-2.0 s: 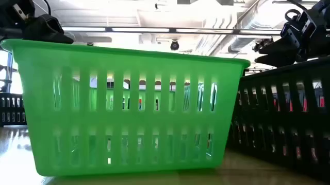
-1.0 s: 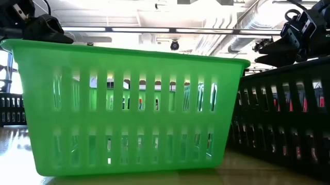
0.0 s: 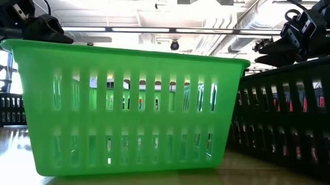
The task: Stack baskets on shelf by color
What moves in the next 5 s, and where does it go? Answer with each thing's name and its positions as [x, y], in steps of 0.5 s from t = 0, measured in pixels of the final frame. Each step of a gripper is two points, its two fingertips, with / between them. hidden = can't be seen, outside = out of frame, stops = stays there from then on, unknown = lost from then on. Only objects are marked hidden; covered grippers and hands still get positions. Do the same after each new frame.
robot's right gripper: [258, 54]/[256, 61] [258, 54]/[256, 61] [258, 50]/[255, 59] [258, 15]/[255, 26] outside outside outside outside outside outside outside

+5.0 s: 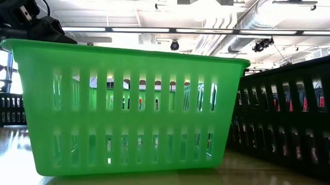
green plastic basket: [127, 107] [127, 107] [127, 107] [127, 107] [132, 106] [133, 108] [129, 109] [128, 104] [115, 82] [87, 63] [88, 45]
robot's right gripper: outside outside [191, 14]/[164, 46] [204, 52]/[175, 73] [217, 74]/[183, 91] [194, 74]/[184, 79] [196, 99]/[193, 100] [181, 84]/[181, 84] [156, 44]/[156, 44] [102, 14]/[102, 14] outside

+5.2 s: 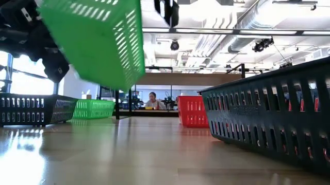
green plastic basket: [97, 36] [140, 22] [184, 8] [197, 30] [211, 52] [214, 61] [216, 64] stops
robot's left gripper: [82, 59]/[77, 47] [82, 58]/[77, 47] [82, 58]/[77, 47] [82, 58]/[77, 47] [82, 59]/[78, 47] [82, 59]/[79, 47] [82, 59]/[79, 47] [82, 60]/[80, 46] [83, 55]/[81, 41] [85, 25]/[80, 8] outside
robot's right gripper: outside outside outside [214, 19]/[214, 19] [221, 42]/[221, 42] [222, 54]/[222, 54] [223, 55]/[223, 55] [224, 53]/[223, 53] [224, 35]/[223, 36] [217, 11]/[217, 14] outside

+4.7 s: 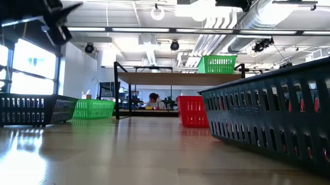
black plastic basket: [34, 109] [34, 109] [34, 109] [34, 109] [34, 109] [34, 109] [67, 78] [100, 47] [133, 16] [142, 37] [142, 55]
robot's left gripper: [83, 0]/outside [81, 4]/outside [62, 35]/[55, 20] [44, 65]/[32, 56] [37, 88]/[24, 84] [26, 112]/[16, 113] [27, 92]/[27, 92] [88, 27]/[87, 27] [134, 19]/[134, 19] [144, 41]/[144, 41] [139, 60]/[139, 60]
robot's right gripper: outside/[216, 3] outside outside/[218, 2] [214, 2]/[215, 7] [214, 2]/[215, 7] [215, 4]/[216, 9] [215, 4]/[216, 9] [215, 5]/[216, 9] [216, 8]/[217, 11] [213, 7]/[215, 9] [213, 13]/[215, 15]

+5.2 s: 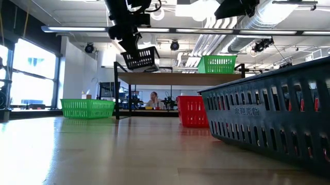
red plastic basket: [298, 122] [298, 122] [298, 122] [298, 122] [298, 122] [298, 122] [298, 122] [298, 122] [286, 98] [270, 68] [217, 27]
robot's left gripper: [138, 61]/[138, 61] [137, 62]/[137, 62] [138, 62]/[137, 62] [139, 59]/[138, 59] [137, 51]/[138, 50] [136, 45]/[137, 43] [136, 45]/[137, 43] [136, 45]/[137, 43] [136, 45]/[137, 43] [136, 45]/[137, 43] [129, 48]/[131, 46]
robot's right gripper: [214, 15]/[216, 18] [215, 15]/[217, 19] [215, 14]/[216, 18] [226, 14]/[225, 21] [291, 32]/[287, 40] outside outside outside outside [274, 59]/[274, 59] [230, 10]/[230, 10]

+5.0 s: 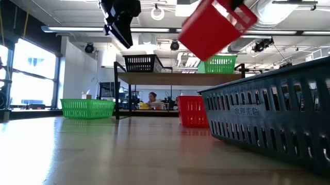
red plastic basket: [217, 27] [179, 11] [177, 19] [176, 27] [178, 47] [180, 57] [182, 60] [181, 61] [181, 64] stops
robot's left gripper: [129, 48]/[131, 46] [120, 50]/[122, 48] [113, 50]/[116, 47] [113, 50]/[116, 47] [113, 50]/[115, 47] [113, 50]/[115, 47] [113, 50]/[116, 47] [113, 50]/[116, 47] [113, 50]/[116, 47] [111, 50]/[113, 48] [89, 52]/[89, 50]
robot's right gripper: [230, 10]/[230, 10] outside outside [174, 15]/[174, 15] [177, 47]/[177, 47] [182, 55]/[182, 55] [182, 58]/[182, 58] [181, 58]/[181, 58] [180, 58]/[180, 58] [175, 47]/[176, 48] [184, 31]/[184, 32]

